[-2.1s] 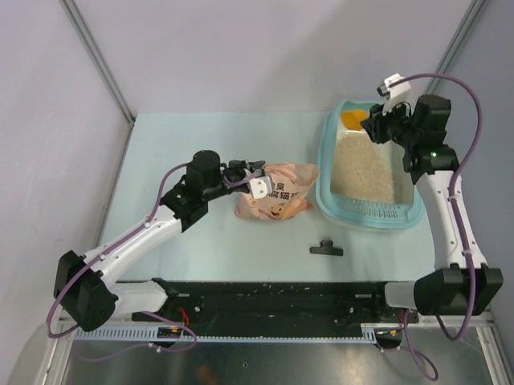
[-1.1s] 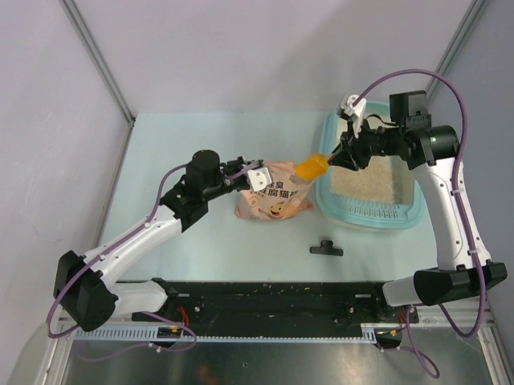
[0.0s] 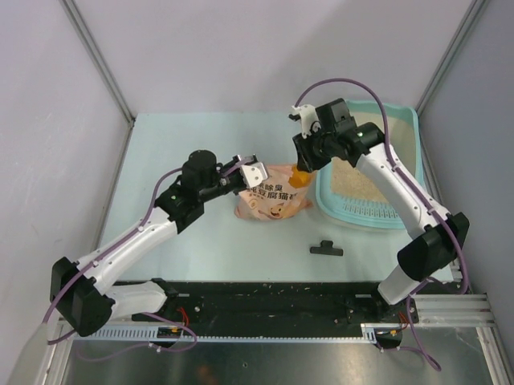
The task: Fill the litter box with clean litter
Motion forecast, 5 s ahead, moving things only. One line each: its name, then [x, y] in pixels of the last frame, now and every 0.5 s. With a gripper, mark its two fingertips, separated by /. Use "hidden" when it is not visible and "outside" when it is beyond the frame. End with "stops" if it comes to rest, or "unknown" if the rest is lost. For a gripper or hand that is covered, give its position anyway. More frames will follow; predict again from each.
yellow plastic scoop: [301, 173] [302, 179] [304, 178] [307, 173] [313, 172] [317, 171] [320, 169] [327, 166] [353, 162] [391, 162] [417, 158]
robot's left gripper: [263, 167]/[263, 167] [266, 170]/[266, 170] [267, 170]/[267, 170] [265, 167]/[265, 167] [268, 166]/[268, 166] [268, 164]/[268, 164] [268, 164]/[268, 164] [269, 163]/[269, 163] [275, 162]/[275, 162] stops
robot's right gripper: [300, 167]/[305, 164] [295, 180]/[300, 179] [293, 178]/[297, 179] [311, 167]/[313, 169] [327, 166]/[328, 170] [321, 163]/[321, 167] [340, 161]/[339, 165] [350, 159]/[350, 163] [375, 157]/[374, 161] [416, 163]/[415, 167] [437, 160]/[439, 165]

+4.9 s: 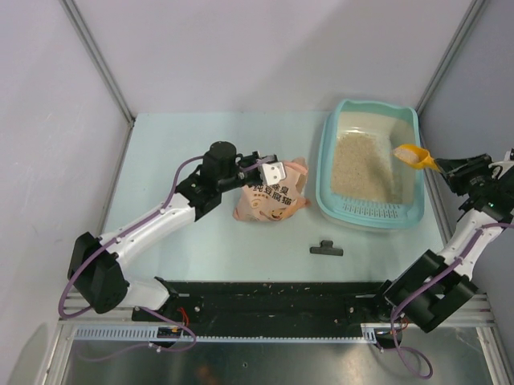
yellow plastic scoop: [418, 158] [416, 156] [410, 133] [392, 121] [305, 149] [291, 158] [300, 180] [304, 183] [294, 185] [288, 185] [288, 186]
peach cat litter bag: [272, 192] [272, 192] [272, 192] [274, 192] [256, 196] [249, 199] stops
robot's left gripper: [277, 162]/[277, 162] [276, 163]/[276, 163] [273, 163]/[273, 163] [261, 165]/[261, 165] [233, 170]/[233, 170] [221, 176]/[221, 176] [224, 174]/[224, 174] [231, 171]/[231, 171] stops
robot's right gripper: [437, 160]/[438, 165] [427, 154]/[431, 159] [413, 130]/[420, 132] [394, 123]/[402, 122] [311, 148]/[316, 146] [293, 154]/[298, 154] [303, 161]/[325, 158] [293, 179]/[303, 171] [268, 188]/[270, 184] [296, 182]/[304, 170] [279, 206]/[280, 187]

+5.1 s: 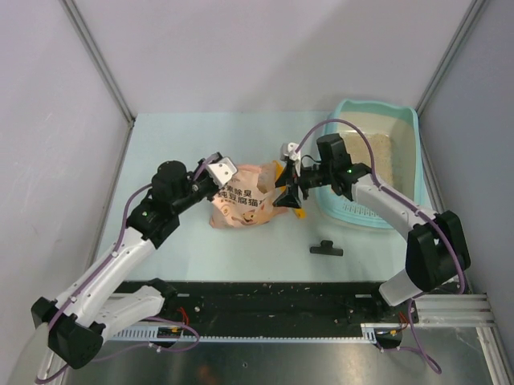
robot's left gripper: [229, 169]/[229, 169] [229, 170]/[229, 170] [228, 170]/[228, 170] [223, 133]/[231, 142] [214, 123]/[214, 123] [252, 160]/[252, 160] [266, 169]/[266, 169] stops
robot's right gripper: [273, 204]/[273, 187] [263, 198]/[265, 182] [262, 195]/[263, 188] [263, 190]/[263, 190] [262, 189]/[262, 189] [265, 186]/[265, 186] [265, 187]/[265, 187] [267, 188]/[268, 186] [270, 185]/[271, 183] [272, 191]/[275, 183] [275, 191]/[282, 171]

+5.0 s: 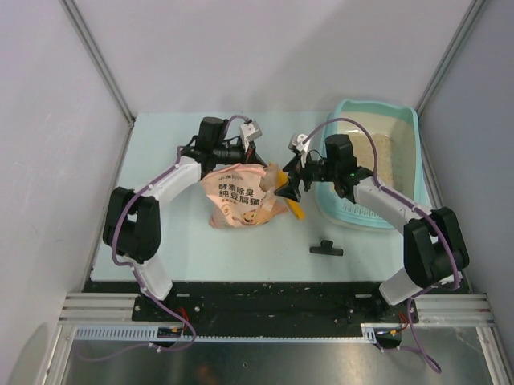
robot's left gripper: [268, 168]/[268, 168] [268, 168]/[268, 168] [269, 167]/[269, 167] [267, 164]/[267, 164] [267, 165]/[267, 165] [266, 163]/[266, 163] [266, 164]/[266, 164] [267, 162]/[267, 162] [253, 158]/[253, 158] [192, 180]/[202, 193] [208, 181]/[219, 206]
robot's right gripper: [275, 192]/[283, 171] [274, 192]/[280, 170] [269, 188]/[272, 166] [268, 192]/[269, 172] [265, 188]/[267, 167] [265, 192]/[266, 172] [263, 187]/[265, 165] [263, 189]/[262, 173] [267, 184]/[267, 178] [265, 182]/[265, 182] [265, 183]/[265, 183]

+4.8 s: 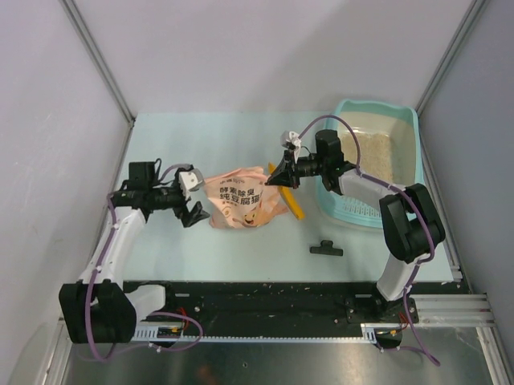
peach cat litter bag: [244, 197] [245, 197] [245, 192] [244, 191] [243, 189] [241, 188] [240, 187] [239, 187] [239, 186] [239, 186] [245, 185]
robot's left gripper: [200, 190]/[210, 214] [228, 178]/[234, 194] [228, 186]/[228, 186] [228, 184]/[228, 184] [222, 181]/[223, 182] [219, 185]/[224, 190] [223, 184]/[223, 184] [223, 184]/[223, 184] [221, 183]/[221, 183] [221, 183]/[221, 183] [227, 184]/[227, 184]
robot's right gripper: [265, 182]/[265, 182] [266, 181]/[266, 181] [267, 184]/[267, 177] [257, 187]/[256, 178] [257, 179]/[257, 179] [258, 178]/[258, 178] [257, 181]/[257, 174] [250, 188]/[250, 174] [247, 190]/[246, 180] [247, 183]/[247, 183] [254, 180]/[254, 180]

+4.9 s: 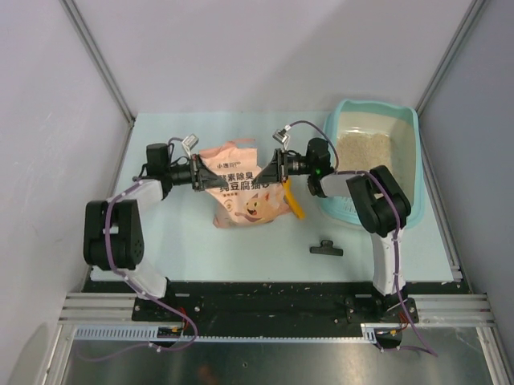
yellow plastic scoop: [285, 188] [292, 185] [302, 183] [304, 183] [300, 184] [294, 185] [294, 185] [297, 182] [299, 181] [297, 182] [294, 183]
peach cat litter bag: [245, 185] [250, 185] [251, 188] [252, 188] [254, 188] [256, 194] [257, 198] stops
robot's left gripper: [227, 184]/[227, 184] [225, 179]/[225, 179] [216, 184]/[216, 184] [214, 159]/[223, 172] [237, 170]/[241, 187] [243, 180]/[244, 188] [243, 186]/[243, 186] stops
robot's right gripper: [254, 181]/[254, 181] [259, 175]/[259, 175] [257, 175]/[257, 175] [258, 174]/[258, 174] [258, 175]/[258, 175] [259, 176]/[259, 176] [260, 177]/[260, 177] [280, 148]/[282, 151] [263, 179]/[260, 155] [259, 195]/[255, 173] [258, 194]/[254, 175]

